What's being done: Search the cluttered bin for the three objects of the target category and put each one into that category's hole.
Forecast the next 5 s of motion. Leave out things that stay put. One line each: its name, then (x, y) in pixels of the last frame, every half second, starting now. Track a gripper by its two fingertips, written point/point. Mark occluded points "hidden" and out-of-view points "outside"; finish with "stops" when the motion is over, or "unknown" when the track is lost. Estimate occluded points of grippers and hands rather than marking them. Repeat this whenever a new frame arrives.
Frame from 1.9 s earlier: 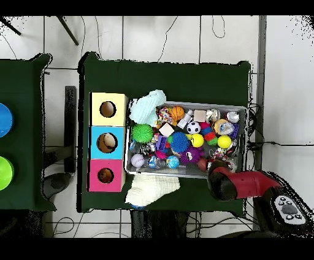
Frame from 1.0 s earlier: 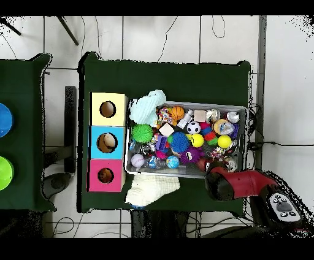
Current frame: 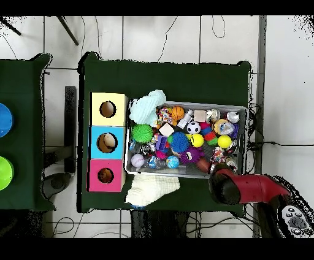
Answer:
bundle of red and white wires: (219, 167) (217, 166) (210, 162) (192, 161) (174, 160) (153, 161) (137, 164) (123, 170) (114, 175) (110, 177) (109, 177)
crumpled colorful paper: (218, 155) (210, 153) stops
gripper: (220, 162)/(222, 163) (217, 158)/(219, 159) (209, 154)/(211, 154) (194, 152)/(196, 152) (176, 151)/(178, 151) (158, 155)/(161, 156) (141, 158)/(143, 159) (131, 165)/(133, 166) (123, 169)/(125, 170) (116, 171)/(118, 172) (116, 171)/(118, 172)

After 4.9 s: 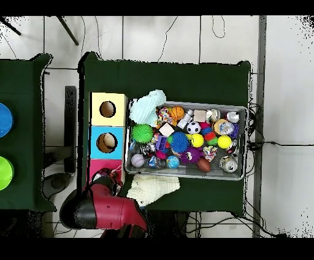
bundle of red and white wires: (109, 177) (109, 177) (109, 177) (109, 177) (109, 178) (107, 181) (107, 180) (108, 172) (109, 168) stops
gripper: (116, 171)/(118, 172) (116, 171)/(118, 172) (116, 171)/(118, 172) (116, 171)/(118, 172) (116, 171)/(118, 172) (113, 177)/(115, 179) (115, 180)/(116, 181) (117, 168)/(119, 170) (117, 163)/(119, 165) stops

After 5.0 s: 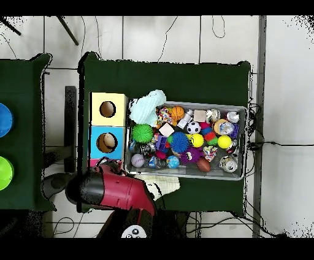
bundle of red and white wires: (111, 167) (110, 167) (107, 168) (107, 168) (107, 170) (107, 171) (106, 172) (104, 171) (104, 172) (104, 174) (105, 175)
gripper: (120, 163)/(121, 164) (120, 162)/(121, 163) (116, 163)/(118, 164) (116, 163)/(118, 164) (116, 162)/(122, 167) (115, 162)/(123, 168) (114, 162)/(122, 168) (111, 160)/(119, 166) (112, 163)/(112, 163) (113, 168)/(113, 168) (114, 171)/(114, 171)

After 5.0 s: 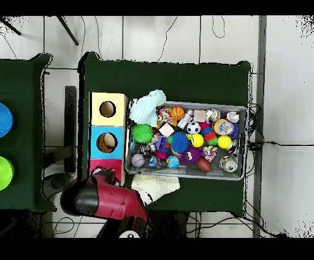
gripper: (114, 171)/(114, 171) (114, 171)/(114, 171) (109, 173)/(109, 173) (103, 172)/(103, 172) (98, 173)/(98, 173) (98, 174)/(98, 174) (99, 175)/(99, 175) (102, 182)/(102, 182) (106, 186)/(106, 186) (107, 189)/(107, 189) (107, 190)/(107, 190)

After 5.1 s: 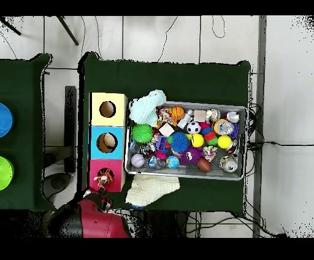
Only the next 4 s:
bundle of red and white wires: (104, 177) (104, 177) (106, 173) (106, 170) (107, 170) (106, 170) (106, 171) (105, 175) (105, 176)
gripper: (108, 189)/(108, 189) (110, 187)/(110, 187) (113, 178)/(113, 178) (114, 170)/(114, 170) (119, 167)/(119, 167) (119, 164)/(119, 164) (116, 165)/(116, 165) (104, 165)/(113, 171) (99, 170)/(108, 176)

